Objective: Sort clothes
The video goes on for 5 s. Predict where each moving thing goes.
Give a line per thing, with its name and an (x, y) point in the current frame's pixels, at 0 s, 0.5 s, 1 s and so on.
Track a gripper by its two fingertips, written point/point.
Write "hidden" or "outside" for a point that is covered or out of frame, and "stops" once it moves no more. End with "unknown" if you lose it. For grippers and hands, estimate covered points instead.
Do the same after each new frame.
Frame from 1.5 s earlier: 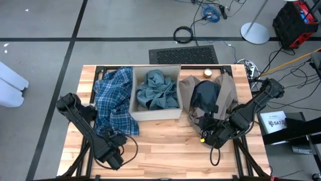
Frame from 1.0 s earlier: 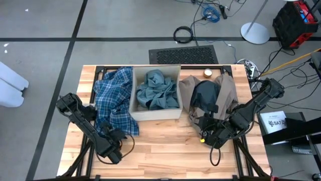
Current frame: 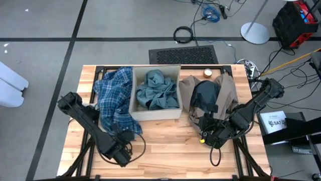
blue plaid garment: (116, 103) (119, 106) (123, 109) (126, 116) (126, 118) (125, 119) (125, 120) (125, 121) (128, 122) (130, 124) (132, 127)
robot's left gripper: (127, 136)/(127, 137) (146, 133)/(146, 133) (128, 115)/(127, 116) (136, 136)/(136, 137) (127, 136)/(127, 137) (126, 145)/(126, 145) (125, 146)/(125, 147) (127, 144)/(127, 145) (135, 142)/(135, 143) (137, 137)/(137, 145) (123, 116)/(125, 124)
robot's right gripper: (195, 123)/(196, 119) (196, 126)/(197, 122) (195, 129)/(195, 125) (189, 124)/(190, 120) (180, 120)/(181, 116) (180, 104)/(182, 101) (189, 104)/(191, 102) (162, 130)/(163, 127) (163, 128)/(163, 124) (163, 127)/(164, 123) (156, 126)/(156, 123)

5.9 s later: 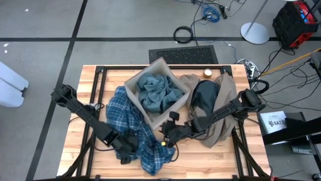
blue plaid garment: (136, 133) (137, 135) (137, 135) (138, 135) (138, 135) (138, 135) (142, 136) (147, 133) (144, 119) (145, 119) (149, 122)
gray fabric bin: (157, 94) (157, 94) (157, 94) (157, 93) (156, 90) (156, 87) (158, 86) stops
teal garment: (159, 93) (158, 94) (158, 94) (158, 94) (158, 90) (158, 87) stops
brown and black jacket: (211, 107) (211, 107) (211, 107) (211, 107) (210, 104) (209, 101) (208, 99) stops
robot's left gripper: (136, 151)/(136, 151) (147, 161)/(147, 161) (135, 139)/(135, 142) (138, 142)/(137, 151) (134, 138)/(133, 147) (134, 144)/(134, 144) (135, 141)/(135, 141) (136, 113)/(136, 113) (133, 86)/(133, 86) (136, 87)/(136, 87) (141, 97)/(141, 98)
robot's right gripper: (159, 130)/(160, 127) (155, 138)/(156, 134) (151, 137)/(151, 133) (150, 134)/(151, 130) (149, 128)/(150, 125) (160, 120)/(162, 118) (176, 114)/(178, 111) (181, 118)/(183, 115) (182, 155)/(181, 149) (162, 171)/(161, 167) (160, 157)/(159, 151)

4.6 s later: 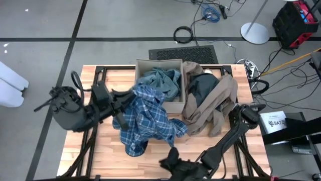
blue plaid garment: (146, 120) (150, 123) (152, 125) (154, 134) (173, 140) (176, 143) (174, 146) (172, 148) stops
robot's left gripper: (138, 91)/(138, 91) (141, 98)/(141, 98) (143, 102)/(143, 102) (143, 104)/(144, 105) (141, 107)/(141, 108) (135, 138)/(135, 139) (137, 156)/(136, 163) (169, 158)/(168, 165) (178, 155)/(175, 161) (178, 149)/(174, 153) (176, 149)/(176, 149)
robot's right gripper: (160, 165)/(159, 161) (160, 156)/(158, 151) (160, 135)/(157, 134) (161, 145)/(161, 145) (214, 153)/(214, 153) (221, 139)/(221, 139) (216, 152)/(216, 152) (211, 165)/(211, 165) (210, 168)/(210, 168) stops

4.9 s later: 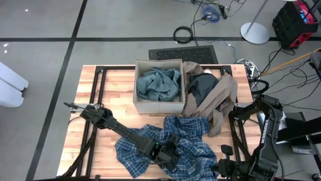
blue plaid garment: (171, 148) (168, 146) (165, 144) (163, 142) (164, 142) (164, 142) (164, 142) (165, 143) (168, 136) (175, 119) (178, 129)
robot's left gripper: (177, 148)/(176, 149) (172, 151)/(172, 151) (145, 126)/(145, 126) (142, 115)/(142, 115) (143, 115)/(143, 115) (143, 115)/(143, 115) (143, 116)/(143, 116) (143, 116)/(143, 116) (136, 102)/(136, 102) (119, 60)/(119, 60) (112, 147)/(112, 147)
robot's right gripper: (210, 168)/(210, 168) (210, 168)/(210, 168) (197, 159)/(197, 151) (201, 168)/(200, 157) (186, 170)/(186, 161) (178, 167)/(178, 160) (184, 156)/(185, 152) (190, 163)/(190, 163) (225, 135)/(225, 135) (259, 74)/(259, 74) (254, 147)/(254, 147)

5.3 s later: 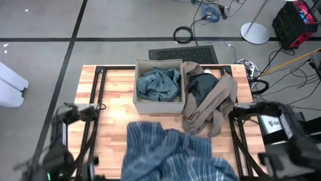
blue plaid garment: (173, 156) (173, 156) (173, 157) (173, 157) (173, 157) (173, 157) (175, 156) (177, 155) (161, 152) (148, 149) (148, 149)
robot's left gripper: outside (153, 146)/(153, 146) (151, 138)/(151, 138) (145, 151)/(145, 151) (145, 153)/(145, 156) (147, 152)/(147, 157) (146, 152)/(147, 158) (147, 150)/(148, 156) (148, 148)/(149, 154) (147, 150)/(148, 156) (136, 153)/(136, 157)
robot's right gripper: outside (217, 162)/(217, 162) (207, 156)/(207, 156) (209, 176)/(209, 176) (207, 180)/(205, 172) (206, 179)/(204, 169) (207, 170)/(207, 169) (208, 162)/(208, 162) (180, 151)/(180, 151) (169, 144)/(169, 144) (170, 144)/(169, 144)

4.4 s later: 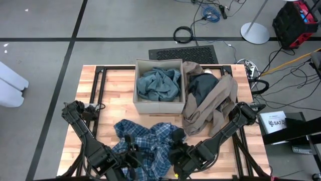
blue plaid garment: (148, 149) (148, 149) (148, 149) (150, 149) (158, 146) (162, 145) (161, 145) (156, 145) (153, 148) (159, 145) (165, 142)
robot's left gripper: (148, 149)/(149, 154) (138, 156)/(138, 161) (135, 147)/(137, 151) (150, 150)/(151, 154) (166, 141)/(167, 146) (168, 148)/(169, 152) (154, 140)/(155, 145) (139, 140)/(140, 145) (135, 148)/(136, 152) (163, 144)/(164, 147) (169, 137)/(170, 141)
robot's right gripper: (169, 144)/(169, 144) (169, 144)/(169, 144) (169, 144)/(169, 144) (163, 140)/(163, 140) (166, 141)/(166, 141) (177, 136)/(177, 136) (179, 137)/(179, 137) (160, 139)/(160, 138) (164, 136)/(164, 135) (167, 141)/(167, 141) (168, 136)/(168, 136)

